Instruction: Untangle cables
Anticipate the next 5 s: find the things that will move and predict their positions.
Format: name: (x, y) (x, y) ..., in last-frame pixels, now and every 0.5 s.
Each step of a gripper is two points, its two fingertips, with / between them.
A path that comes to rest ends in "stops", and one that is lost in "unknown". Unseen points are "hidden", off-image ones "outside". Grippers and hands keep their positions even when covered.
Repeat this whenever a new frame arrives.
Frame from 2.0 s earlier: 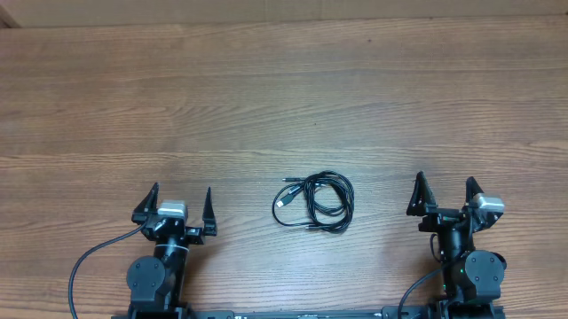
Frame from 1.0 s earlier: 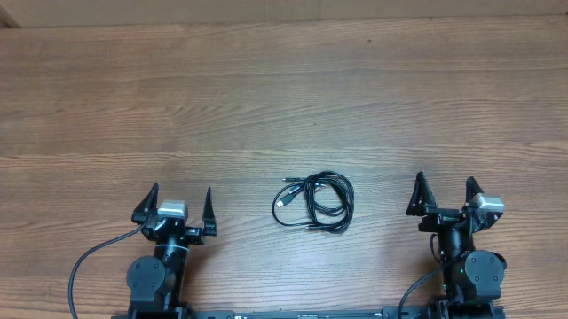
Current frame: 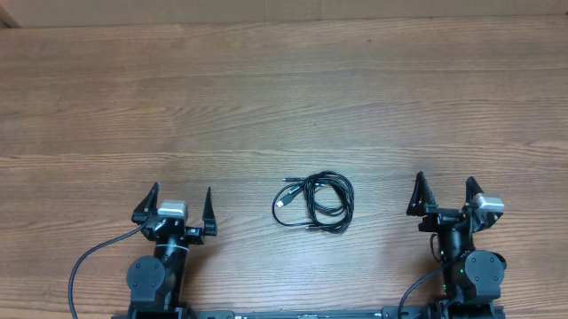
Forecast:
robot's left gripper: (159, 185)/(208, 190) (159, 185)/(208, 190) (160, 186)/(208, 191) (155, 181)/(208, 191) (183, 154)/(231, 176) (236, 143)/(275, 173) (282, 160)/(318, 185) (292, 171)/(327, 188) (288, 177)/(315, 187) (295, 183)/(326, 196) (299, 185)/(319, 192)

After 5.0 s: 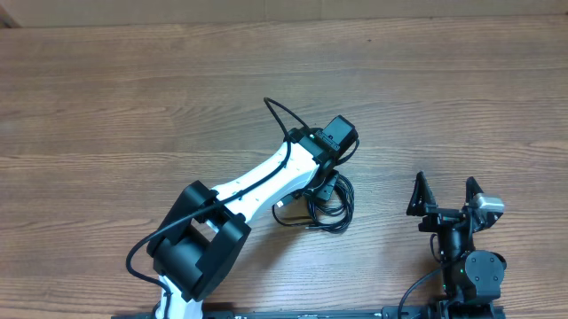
tangled black cable bundle: (319, 201) (319, 201) (319, 204) (323, 198) (338, 165) (350, 146) (362, 126) (367, 124) (367, 135) (344, 95) (358, 108)
robot's left gripper: (299, 185)/(319, 192) (299, 186)/(318, 192) (299, 193)/(312, 197) (305, 196)/(306, 196) (327, 147)/(327, 148) (326, 134)/(327, 135) (336, 115)/(337, 116) (346, 109)/(347, 110) (348, 109)/(349, 110) (321, 74)/(321, 75) (334, 87)/(335, 87)
robot's right gripper: (422, 174)/(467, 179) (422, 174)/(467, 179) (422, 174)/(467, 179) (422, 174)/(467, 179) (422, 174)/(467, 179) (422, 174)/(466, 179) (416, 183)/(457, 186) (419, 188)/(463, 195) (407, 162)/(447, 173) (401, 131)/(430, 149) (379, 126)/(405, 140)

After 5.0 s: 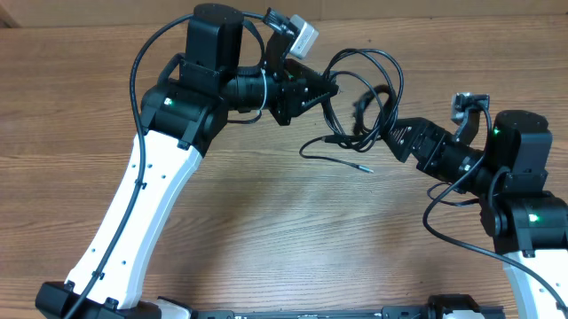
tangled black cable bundle: (358, 108) (351, 90) (364, 97) (369, 105) (335, 77) (345, 109) (368, 128) (369, 131) (370, 125) (375, 115) (463, 120)
robot's left gripper: (334, 87)/(335, 87) (325, 78)/(325, 78) (342, 88)/(343, 88) (343, 89)/(344, 89) (317, 66)/(317, 67) (326, 95)/(326, 95) (355, 121)/(355, 121) (361, 130)/(361, 131) (356, 132)/(357, 133) (338, 127)/(338, 127) (303, 114)/(303, 114)
robot's right gripper: (379, 126)/(405, 140) (375, 129)/(401, 137) (376, 124)/(403, 129) (374, 127)/(400, 130) (374, 127)/(400, 128) (379, 108)/(410, 102) (382, 102)/(415, 99) (386, 95)/(421, 92) (404, 94)/(447, 103) (417, 90)/(464, 104) (491, 80)/(536, 114)

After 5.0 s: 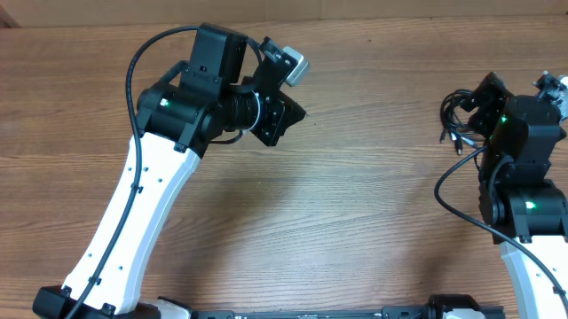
tangled black cable bundle: (463, 120) (463, 120) (463, 120) (463, 120) (457, 123) (451, 127) (441, 127) (414, 110) (393, 103) (384, 94) (380, 98)
robot's left gripper: (303, 114)/(303, 114) (295, 104)/(315, 120) (278, 95)/(316, 120) (275, 93)/(317, 107) (274, 96)/(316, 107) (274, 95)/(316, 106) (276, 95)/(315, 104) (273, 87)/(302, 96) (293, 97)/(322, 112) (314, 100)/(348, 123) (340, 101)/(370, 127)
robot's right gripper: (491, 80)/(536, 114) (469, 95)/(513, 124) (456, 104)/(496, 127) (437, 111)/(474, 118) (434, 126)/(463, 131) (447, 130)/(449, 130) (417, 124)/(418, 124) (416, 72)/(416, 72) (419, 61)/(419, 61) (405, 54)/(405, 54) (399, 48)/(399, 48)

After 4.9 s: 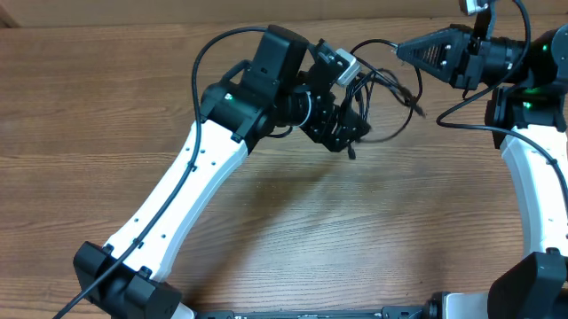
tangled black cable bundle: (379, 97) (383, 101) (383, 103) (348, 122) (336, 133) (337, 129) (327, 114) (314, 125) (315, 134) (314, 161) (306, 198)
robot's left gripper: (335, 101)/(368, 128) (356, 107)/(357, 107) (353, 104)/(353, 105) (348, 102)/(348, 102) (346, 103)/(346, 103) (337, 82)/(337, 83) (333, 62)/(333, 62) (329, 53)/(329, 53) (333, 55)/(333, 55) (305, 42)/(327, 75) (268, 52)/(299, 72)
robot's right gripper: (399, 49)/(399, 49) (399, 48)/(399, 48) (421, 42)/(421, 42) (450, 42)/(441, 40) (445, 46)/(438, 45) (389, 76)/(384, 61) (364, 88)/(358, 70) (344, 101)/(336, 80) (326, 95)/(326, 95) (328, 91)/(328, 91) (335, 98)/(331, 94)

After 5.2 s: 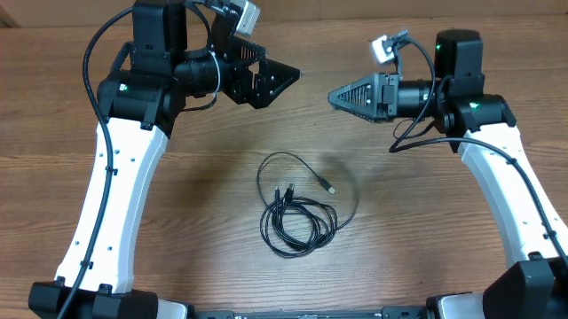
tangled black cable bundle: (302, 214) (302, 213) (302, 213) (302, 213) (299, 214) (293, 217) (291, 218) (297, 212) (291, 203) (284, 204) (280, 206)
robot's left gripper: (266, 54)/(297, 73) (251, 69)/(288, 83) (230, 79)/(272, 89) (213, 83)/(258, 87) (212, 84)/(258, 88) (212, 86)/(258, 89) (212, 89)/(257, 94) (212, 89)/(257, 94) (232, 91)/(259, 96) (233, 94)/(262, 101) (231, 93)/(264, 102)
robot's right gripper: (331, 100)/(333, 102) (331, 161)/(348, 165) (302, 205)/(323, 197) (281, 225)/(297, 215) (277, 233)/(292, 223) (269, 244)/(286, 232) (266, 242)/(270, 239) (282, 233)/(282, 233) (293, 162)/(293, 162) (291, 195)/(318, 182) (285, 213)/(311, 197)

